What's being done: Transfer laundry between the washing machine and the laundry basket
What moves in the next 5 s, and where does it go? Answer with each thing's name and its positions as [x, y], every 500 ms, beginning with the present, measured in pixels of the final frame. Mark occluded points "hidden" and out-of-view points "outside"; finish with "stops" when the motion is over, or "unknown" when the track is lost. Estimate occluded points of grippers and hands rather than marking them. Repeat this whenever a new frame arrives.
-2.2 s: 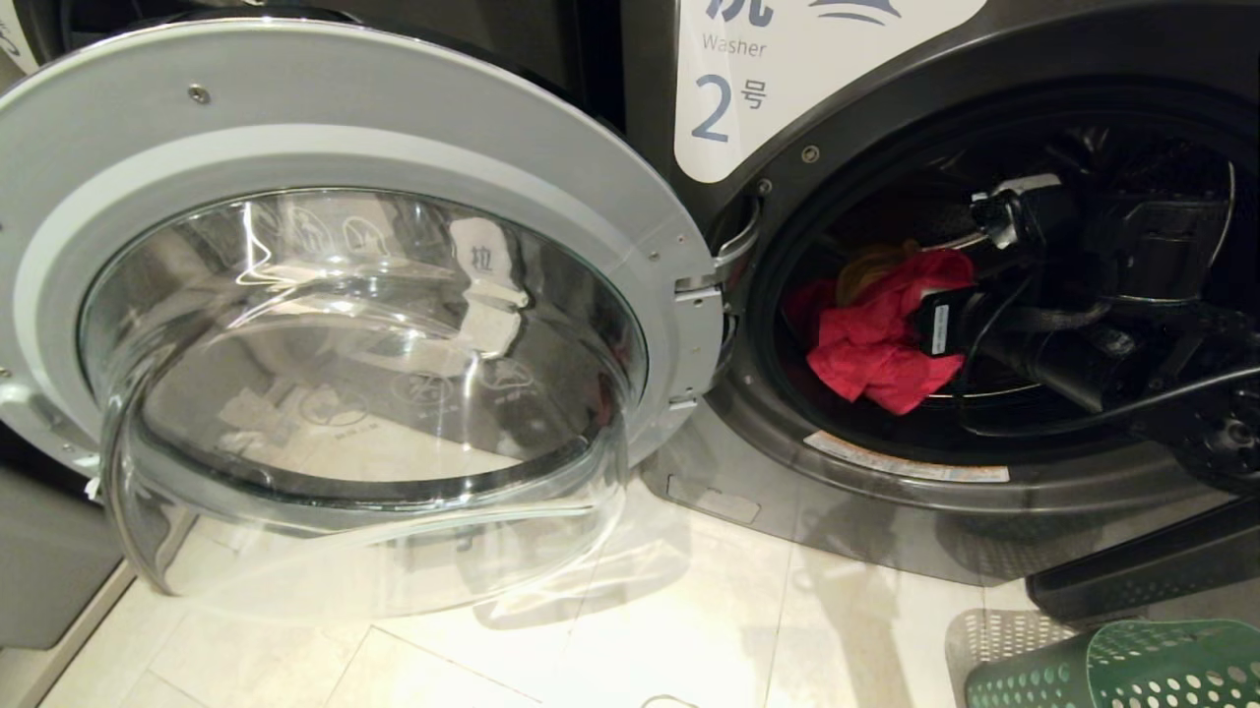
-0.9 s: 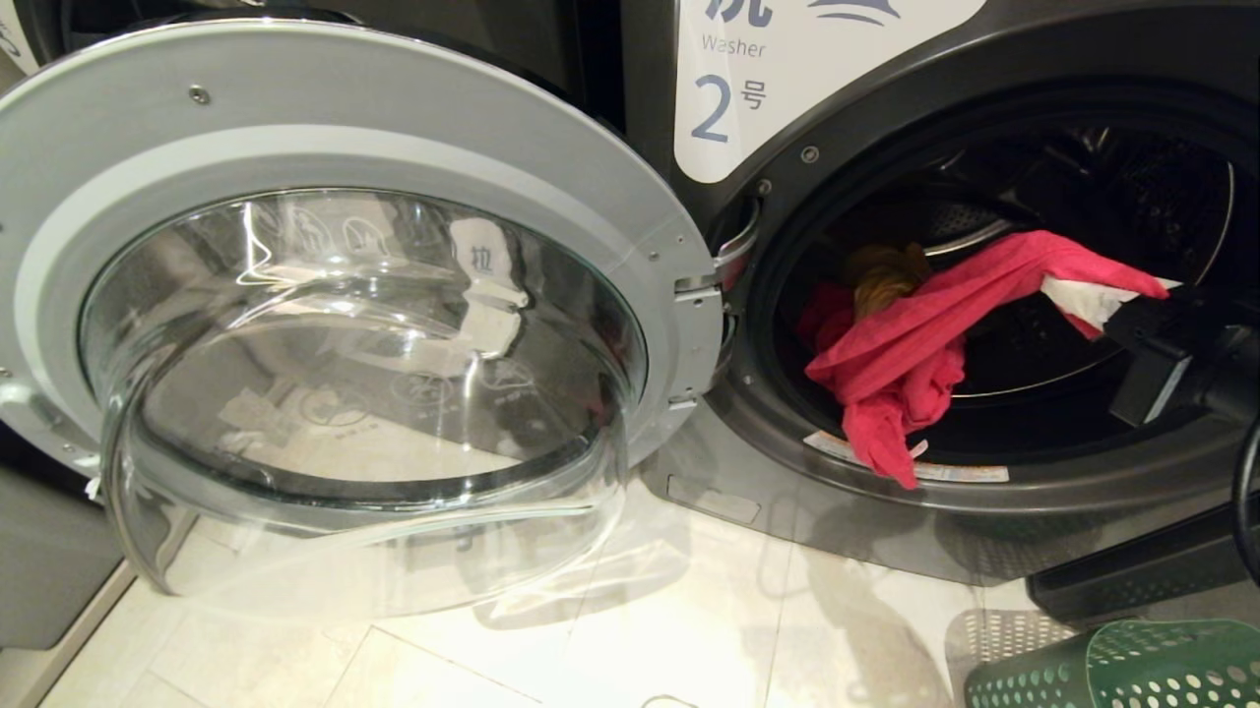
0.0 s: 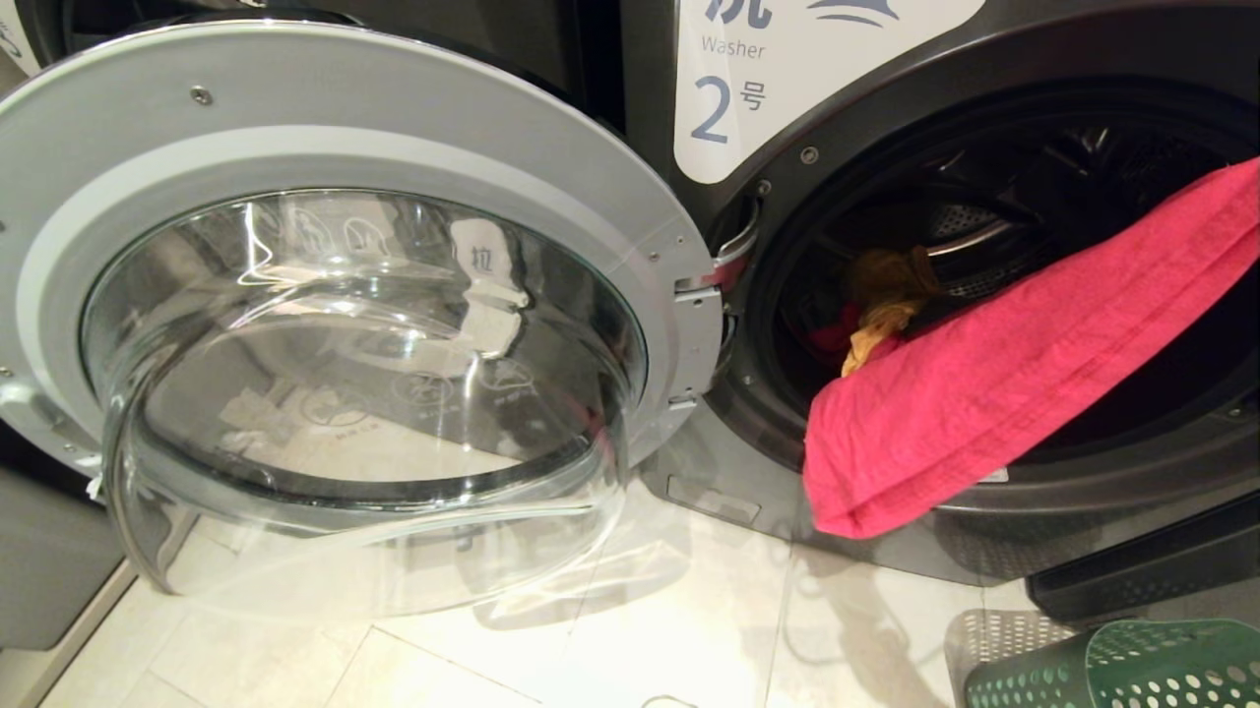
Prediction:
red garment: [1034, 364] [1061, 395] [1082, 420] [1095, 440] [1100, 456] [1110, 466] [1112, 468] [1112, 468] [1112, 471] [1109, 477] [1087, 429]
yellow garment: [886, 311] [882, 323] [879, 333] [880, 340] [883, 343] [887, 345] [891, 349] [892, 354] [894, 358] [880, 355] [798, 340]

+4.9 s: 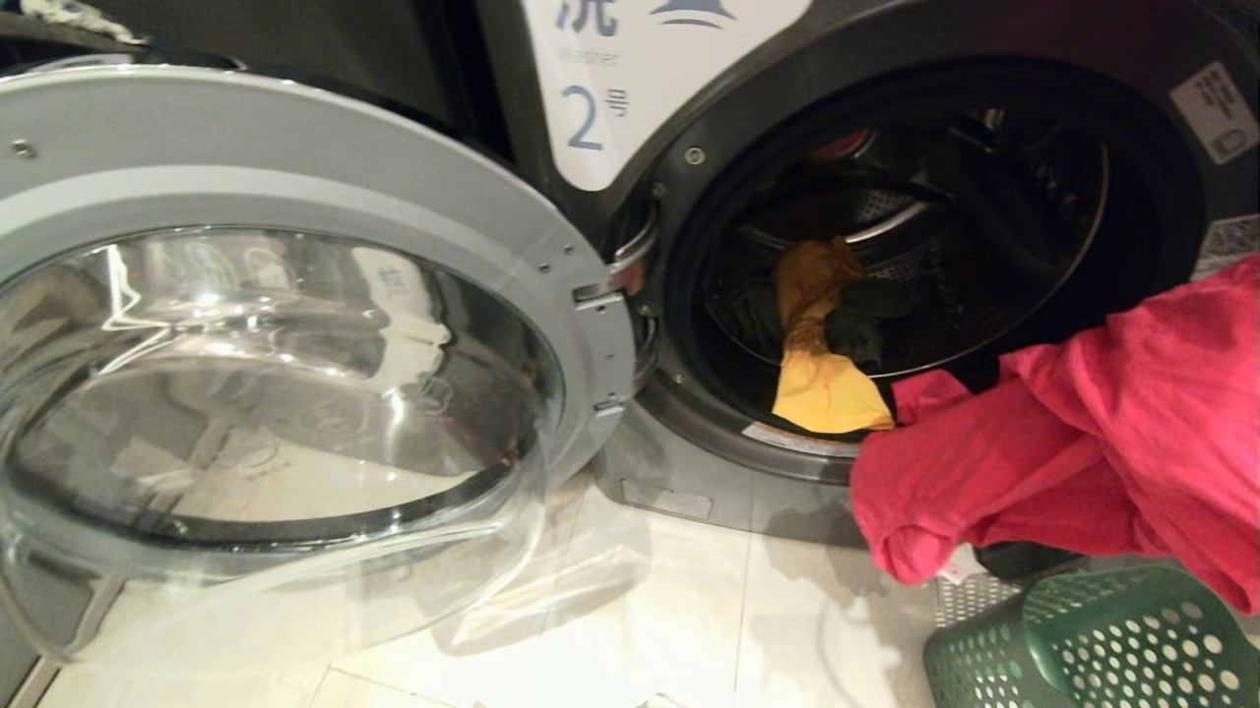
red garment: [1093, 433] [1061, 419] [1160, 554] [1146, 575] [1055, 584] [964, 594] [906, 600] [897, 600] [986, 637] [1083, 687] [1122, 697]
yellow garment: [821, 342] [650, 327] [549, 334] [551, 334] [551, 334] [551, 334] [556, 334] [568, 333] [708, 331] [884, 361] [920, 371]

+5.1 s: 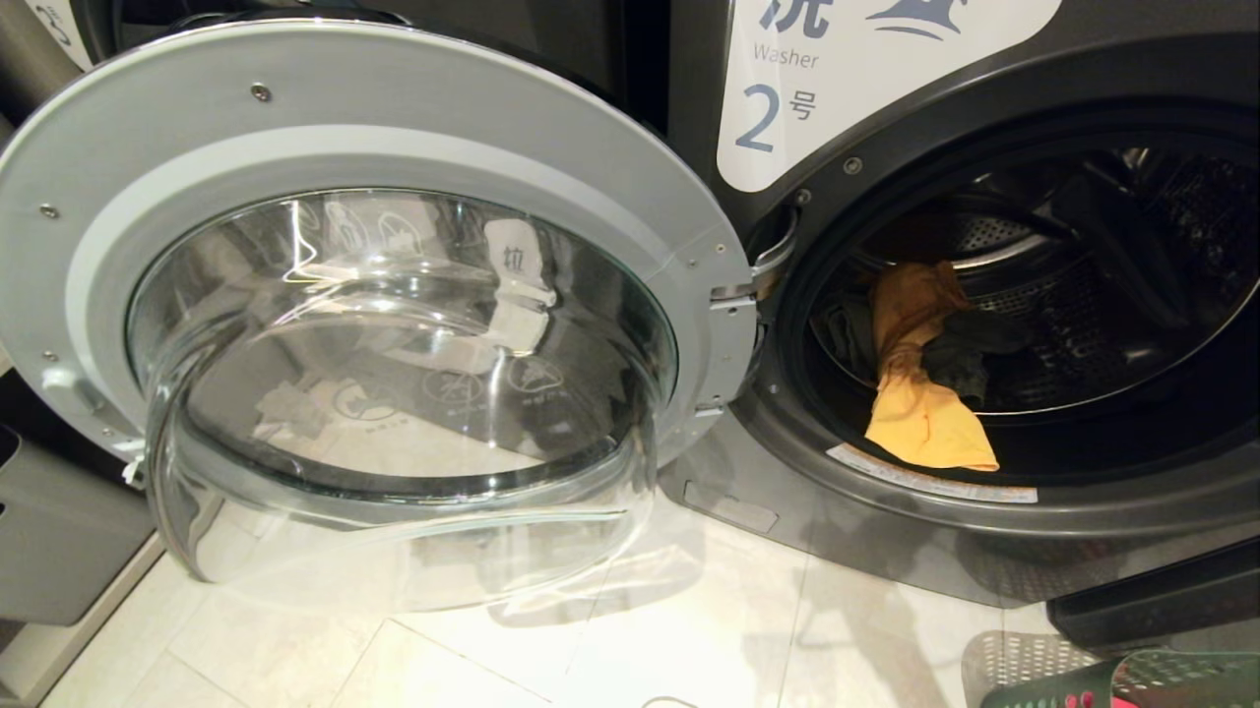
yellow garment: [923, 372] [923, 372] [923, 372] [923, 372] [923, 372] [923, 372] [923, 372] [923, 372] [924, 371] [929, 376] [947, 405]
robot's right gripper: outside [1258, 567] [1058, 483] [960, 428] [941, 408] [940, 403] [928, 392] [926, 391] [935, 401] [948, 393] [980, 414]

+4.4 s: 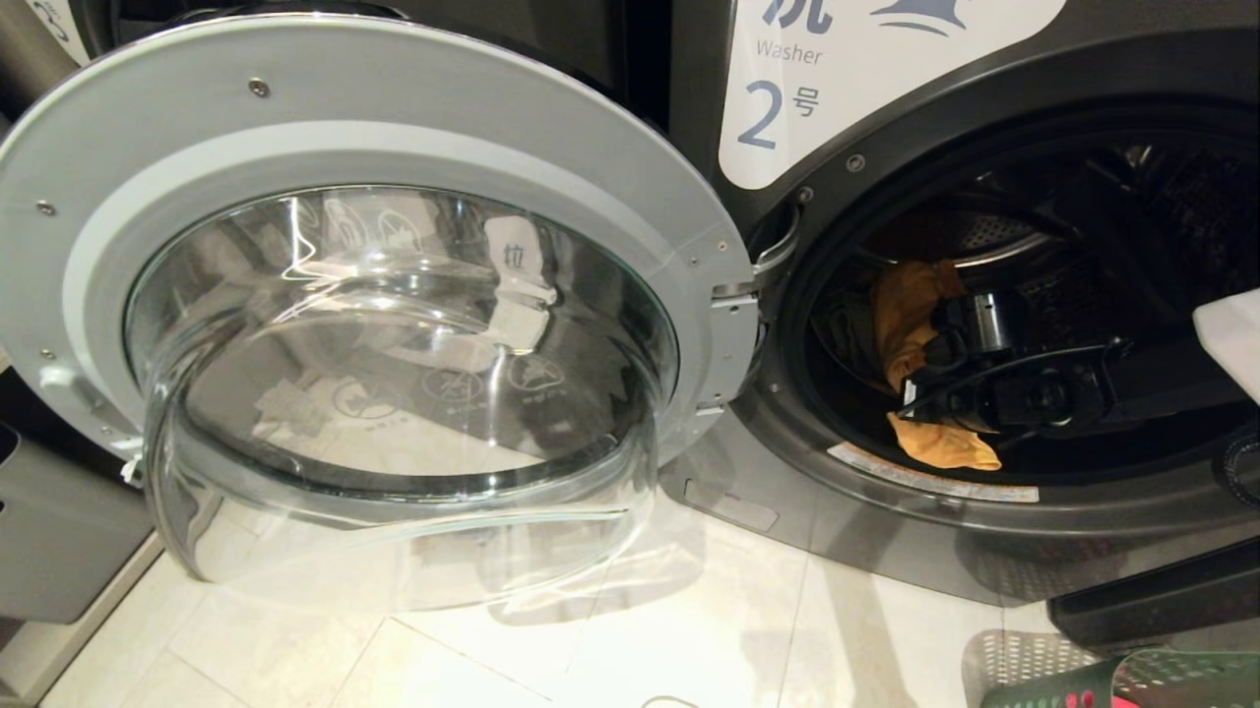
red garment: [1126, 698] [1126, 698] [1126, 698] [1126, 698] [1126, 698] [1126, 698] hidden [1116, 698] [1096, 687] [1018, 649] [939, 621]
yellow garment: [925, 370] [944, 399] [962, 429] [1027, 468] [1085, 447] [1132, 499] [1132, 507] [1084, 397] [1098, 495] [1030, 403] [1063, 479]
robot's right gripper: [943, 398] [973, 397] [1032, 490] [1225, 533] outside stops

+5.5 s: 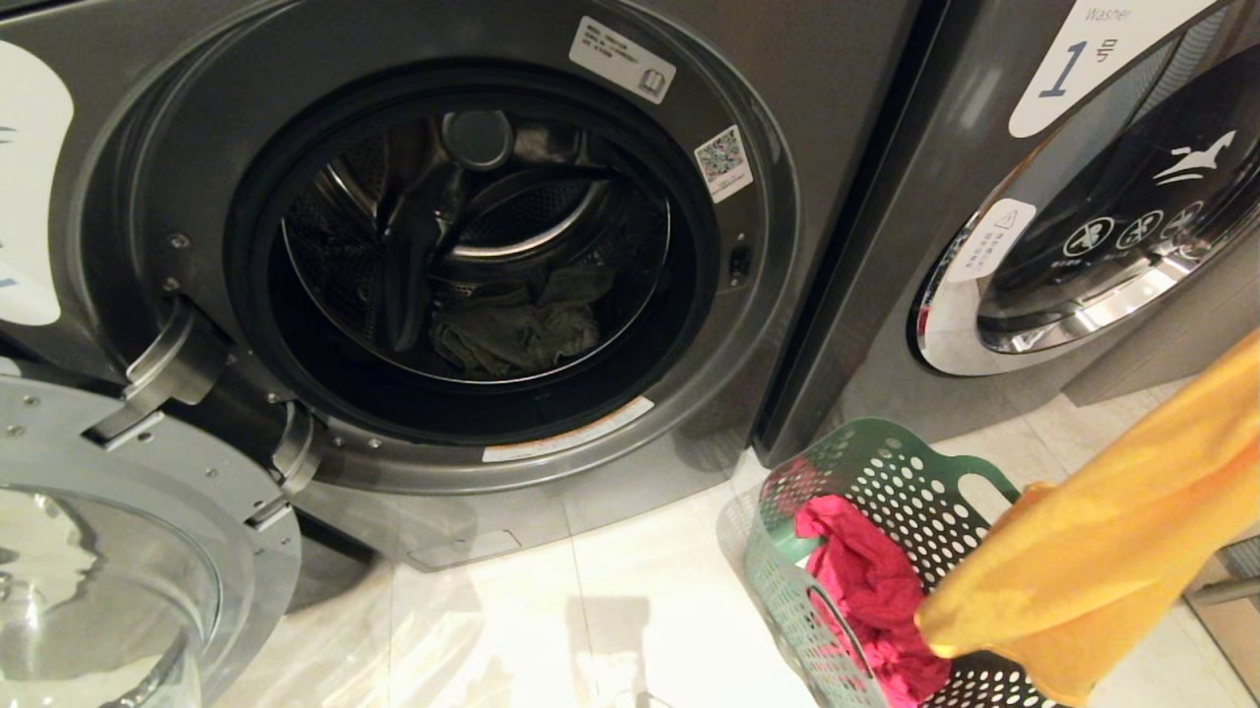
red garment: [866, 594] [872, 588] [876, 584] [894, 593] [947, 619] [1011, 646] [1026, 655] stops
yellow garment: [1093, 551] [941, 588] [850, 610] [868, 615] [920, 629] [979, 653] [990, 659] stops
robot's right gripper: outside outside outside outside outside outside outside [1217, 606] [919, 473] [868, 416] [841, 436]

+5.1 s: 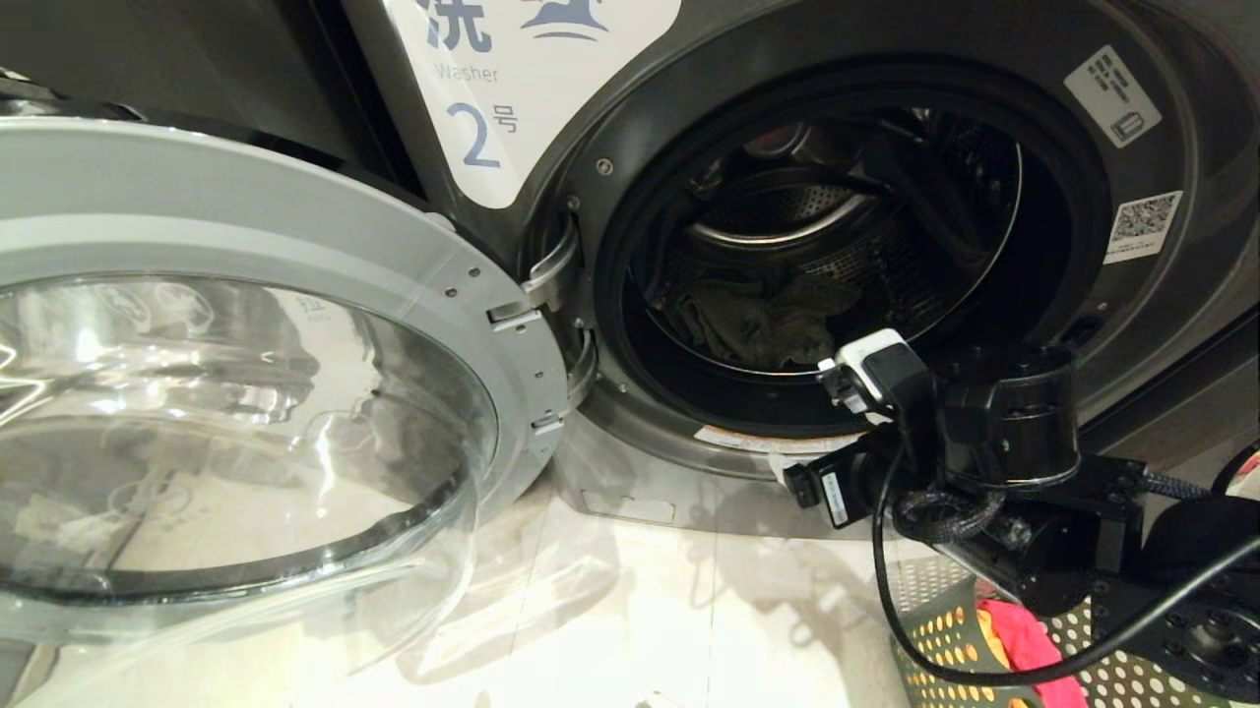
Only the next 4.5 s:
red garment: [1026, 655] [1026, 655] [1030, 653] [1042, 646] stops
robot's right gripper: [837, 436] [793, 419] [801, 356] [816, 342] [813, 290] [800, 257] [791, 261] [779, 257] [772, 269] [767, 278]

